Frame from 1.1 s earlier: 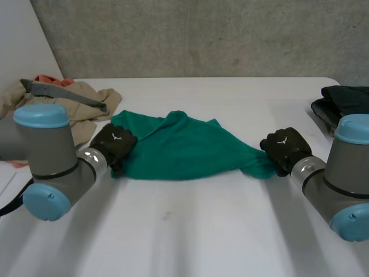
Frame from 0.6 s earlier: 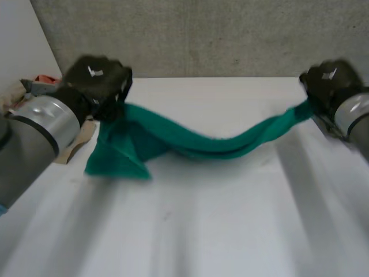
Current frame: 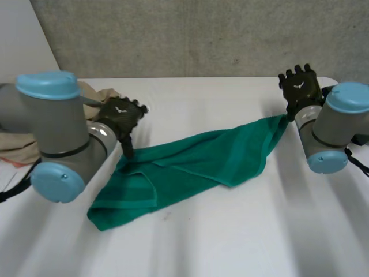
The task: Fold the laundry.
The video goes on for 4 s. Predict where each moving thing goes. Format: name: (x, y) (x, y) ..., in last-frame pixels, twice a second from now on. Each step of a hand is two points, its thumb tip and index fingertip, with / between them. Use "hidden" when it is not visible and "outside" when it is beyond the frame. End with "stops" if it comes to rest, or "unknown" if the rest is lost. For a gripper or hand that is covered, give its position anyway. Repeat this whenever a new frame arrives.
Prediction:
green towel: (187, 168) (187, 168) (196, 113) (205, 59) (206, 55) (195, 127) (195, 144) (222, 142) (197, 55)
left black-gloved robot hand: (130, 157)/(145, 109) (112, 212)/(125, 176) outside outside outside (109, 181)/(121, 158) (104, 190)/(121, 163) (74, 144)/(84, 129) (62, 12)/(70, 2)
right black-gloved robot hand: (290, 119)/(281, 76) (234, 199)/(220, 164) outside outside outside (291, 152)/(278, 133) (295, 156)/(283, 137) (339, 126)/(321, 113) outside

